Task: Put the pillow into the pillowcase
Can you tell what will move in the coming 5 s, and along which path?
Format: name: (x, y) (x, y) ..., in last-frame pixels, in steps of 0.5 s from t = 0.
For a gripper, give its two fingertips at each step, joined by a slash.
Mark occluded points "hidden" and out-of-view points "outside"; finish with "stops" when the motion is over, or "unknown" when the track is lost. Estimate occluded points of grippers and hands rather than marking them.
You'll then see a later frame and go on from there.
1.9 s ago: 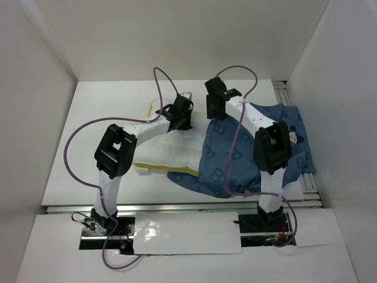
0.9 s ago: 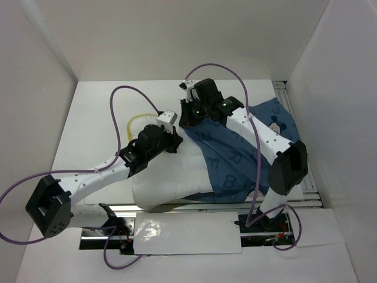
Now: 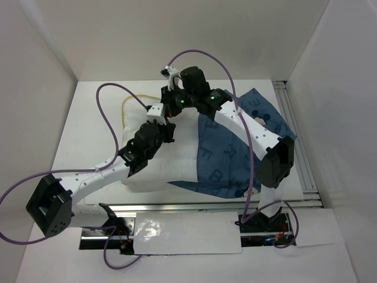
white pillow with yellow trim: (178, 144) (180, 150) (181, 153) (180, 151) (180, 147) (181, 140) (180, 139) (179, 139) (178, 136) (177, 131) (178, 131)
blue letter-print pillowcase: (240, 146) (241, 150) (241, 152) (239, 151) (230, 141) (226, 136) (226, 135) (225, 135) (222, 129) (217, 122) (218, 119)
robot's left gripper: (175, 124)/(175, 124) (174, 133)/(174, 133) (176, 135)/(176, 135) (175, 133)/(175, 133) (179, 127)/(179, 127) (178, 120)/(178, 120) (162, 126)/(180, 124) (159, 148)/(178, 155) (162, 159)/(178, 171) (169, 150)/(184, 162) (174, 156)/(174, 156)
robot's right gripper: (155, 114)/(155, 114) (196, 102)/(215, 101) (199, 108)/(212, 106) (199, 113)/(199, 113) (168, 113)/(168, 113) (174, 111)/(174, 111) (177, 116)/(193, 115) (206, 127)/(225, 127) (213, 149)/(231, 152) (213, 131)/(230, 132) (215, 147)/(233, 146)

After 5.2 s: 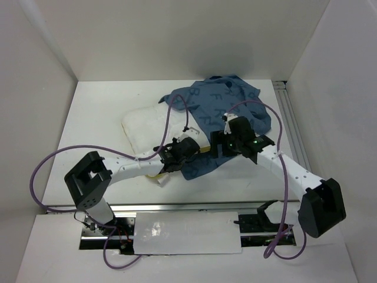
white pillow with yellow trim: (178, 131) (178, 130) (179, 130) (187, 133) (189, 138) (188, 140) (188, 140) (189, 139) (188, 140) (184, 132) (183, 135)
blue letter-print pillowcase: (219, 118) (217, 116) (217, 116) (235, 133) (248, 146) (247, 147) (247, 147) (247, 148) (241, 146) (233, 141) (232, 143)
robot's left gripper: (176, 153)/(176, 153) (177, 149)/(177, 149) (184, 145)/(184, 145) (186, 145)/(186, 145) (171, 158)/(185, 157) (158, 139)/(178, 136) (167, 125)/(184, 124) (180, 123)/(180, 123) (171, 124)/(171, 124) (160, 113)/(160, 113) (158, 120)/(158, 120)
robot's right gripper: (210, 153)/(228, 150) (217, 146)/(223, 145) (200, 147)/(200, 147) (192, 164)/(192, 164) (189, 171)/(197, 157) (198, 124)/(216, 120) (203, 101)/(214, 100) (204, 111)/(204, 111) (194, 106)/(194, 106) (183, 98)/(183, 98) (186, 103)/(186, 103)

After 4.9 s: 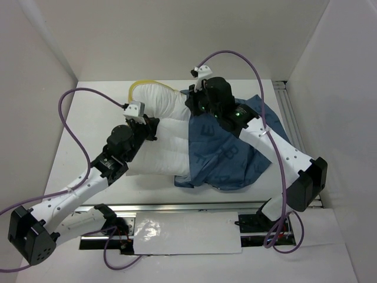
white pillow with yellow trim: (183, 133) (184, 148) (186, 150) (189, 146) (184, 122) (180, 119) (179, 132) (182, 129) (182, 129) (182, 128) (183, 125)
blue letter-print pillowcase: (232, 141) (237, 152) (237, 152) (233, 150) (208, 110) (193, 101) (197, 108) (192, 108) stops
robot's left gripper: (159, 118)/(159, 118) (158, 132)/(158, 132) (158, 137)/(158, 137) (173, 125)/(173, 125) (173, 111)/(173, 111) (174, 109)/(174, 109) (160, 133)/(163, 133) (154, 137)/(172, 135) (166, 162)/(184, 169) (177, 167)/(194, 176) (189, 165)/(189, 165)
robot's right gripper: (186, 102)/(186, 102) (191, 116)/(191, 116) (193, 114)/(193, 114) (169, 108)/(169, 108) (152, 87)/(152, 87) (143, 98)/(143, 98) (139, 124)/(141, 124) (151, 120)/(165, 119) (211, 116)/(228, 119) (220, 135)/(237, 139) (220, 143)/(236, 146)

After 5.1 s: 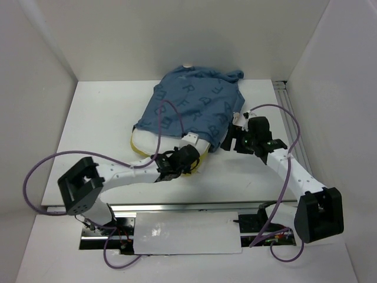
white pillow with yellow trim: (183, 124) (183, 119) (183, 118) (184, 120) (180, 125) (177, 128) (177, 128) (177, 128) (183, 127) (194, 123) (194, 123)
blue letter-print pillowcase: (192, 106) (193, 103) (193, 108) (190, 119) (184, 127) (181, 130) (181, 130) (181, 130) (185, 129) (196, 125) (196, 125)
robot's left gripper: (187, 162)/(187, 162) (184, 144)/(184, 144) (185, 137)/(185, 137) (191, 137)/(191, 137) (165, 157)/(178, 156) (129, 163)/(138, 155) (134, 151)/(134, 151) (133, 146)/(133, 146) (139, 138)/(139, 138) (139, 116)/(139, 116) (125, 139)/(125, 139)
robot's right gripper: (221, 146)/(236, 148) (206, 147)/(221, 146) (206, 135)/(206, 135) (197, 167)/(197, 167) (198, 175)/(209, 168) (178, 155)/(190, 143) (154, 142)/(160, 131) (151, 134)/(151, 134) (138, 137)/(138, 137) (137, 137)/(147, 125) (145, 129)/(160, 116)

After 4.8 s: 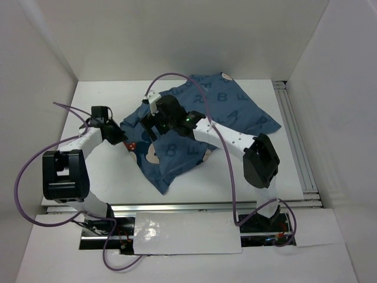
white pillow with yellow trim: (194, 123) (194, 123) (203, 122) (207, 121) (210, 123) (214, 125) (217, 127) (215, 131) (213, 136) stops
blue letter-print pillowcase: (196, 125) (196, 125) (206, 124) (211, 128) (213, 129) (218, 131) (221, 133) (220, 138) (217, 143) stops
robot's left gripper: (127, 138)/(127, 138) (126, 138)/(126, 138) (143, 136)/(148, 135) (171, 139)/(178, 137) (180, 131)/(183, 130) (163, 133)/(163, 133) (162, 134)/(163, 134) (179, 130)/(186, 130) (171, 134)/(179, 134) (179, 131)/(186, 131) (191, 125)/(191, 125)
robot's right gripper: (147, 133)/(161, 120) (152, 135)/(163, 124) (175, 123)/(176, 123) (179, 115)/(179, 115) (181, 113)/(182, 113) (188, 117)/(189, 117) (194, 122)/(194, 121) (194, 117)/(195, 117) stops

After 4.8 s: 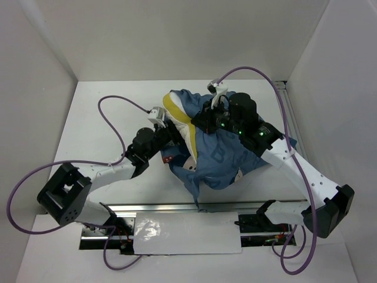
white pillow with yellow trim: (213, 136) (220, 134) (219, 133) (213, 131) (207, 132) (203, 134) (202, 134) (200, 131) (194, 115) stops
blue letter-print pillowcase: (219, 143) (219, 140) (215, 138) (208, 134) (201, 137) (194, 143) (193, 143) (191, 139) (182, 118) stops
robot's left gripper: (185, 128)/(190, 129) (178, 127)/(178, 127) (148, 129)/(148, 129) (149, 119)/(149, 119) (143, 118)/(154, 117) (127, 125)/(144, 120) (136, 135)/(154, 129) (177, 138)/(185, 138) (159, 108)/(169, 105) (132, 121)/(145, 116) (140, 123)/(141, 123)
robot's right gripper: (192, 120)/(193, 120) (196, 119)/(197, 118) (196, 130)/(197, 129) (183, 138)/(184, 138) (171, 142)/(172, 141) (166, 139)/(174, 132) (185, 135)/(200, 129) (224, 112)/(240, 115) (210, 113)/(225, 114) (210, 107)/(224, 107) (206, 112)/(220, 111)

